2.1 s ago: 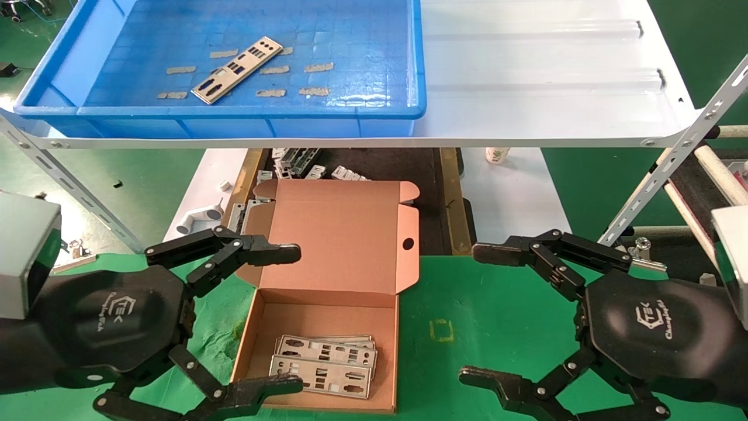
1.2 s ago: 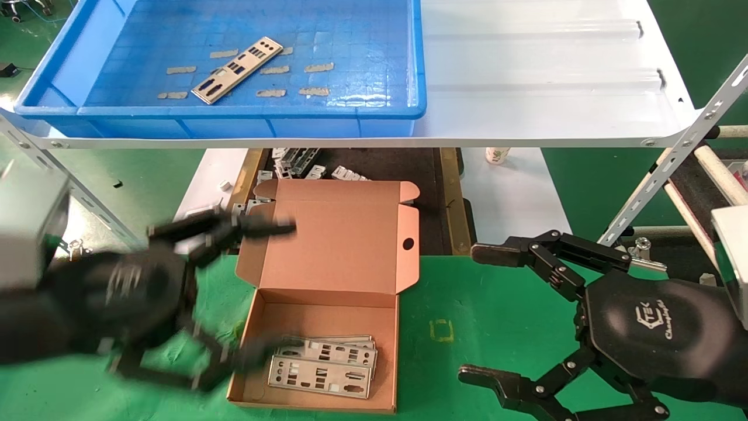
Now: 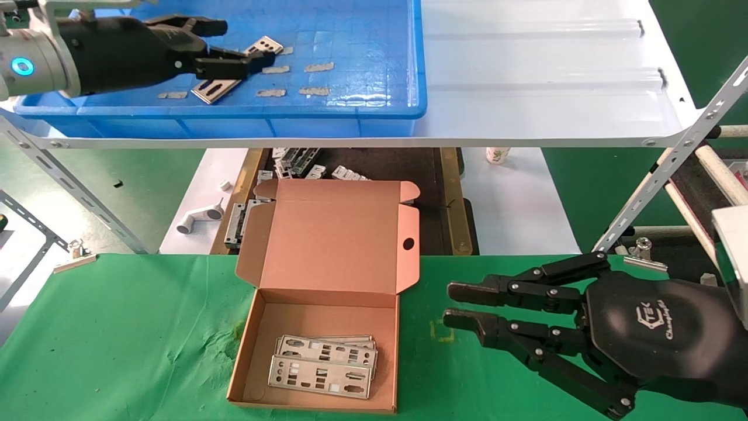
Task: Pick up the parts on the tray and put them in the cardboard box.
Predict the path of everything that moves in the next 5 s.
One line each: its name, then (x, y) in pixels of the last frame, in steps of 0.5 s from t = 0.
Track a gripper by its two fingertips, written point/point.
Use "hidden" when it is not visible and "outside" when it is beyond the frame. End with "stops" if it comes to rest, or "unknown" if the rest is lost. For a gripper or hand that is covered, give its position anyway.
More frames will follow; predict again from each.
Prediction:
silver metal I/O shield plate: (237, 70) (237, 70) (237, 70) (237, 70) (234, 70) (232, 56) (246, 60) (271, 82) (297, 246) (320, 341) (329, 359)
left gripper: (227, 27)/(273, 57) (227, 44)/(272, 76) (215, 44)/(263, 72) (227, 50)/(262, 74) (233, 52)/(254, 70) (231, 38)/(251, 54) (250, 38)/(263, 64) (282, 54)/(283, 97) (314, 223)/(306, 266) (332, 322)/(324, 360) (344, 343)/(333, 380)

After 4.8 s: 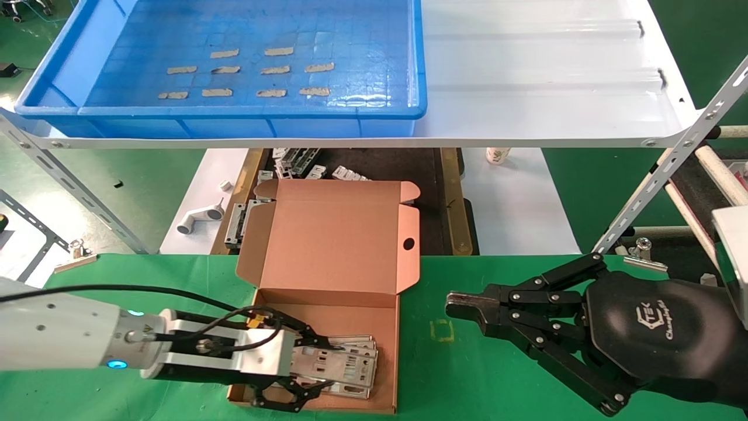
silver metal I/O shield plate: (327, 364) (332, 352) stops
left gripper: (342, 347)/(334, 382) (345, 336)/(332, 377) (338, 311)/(334, 370) (337, 293)/(339, 372) (336, 278)/(343, 367) (326, 265)/(336, 366) (307, 254)/(312, 377) (302, 253)/(305, 381) stops
right gripper: (448, 299)/(446, 308) (448, 299)/(446, 308) (448, 299)/(446, 308) (448, 295)/(445, 312) (452, 277)/(444, 335) (465, 259)/(453, 361) (472, 252)/(459, 373) stops

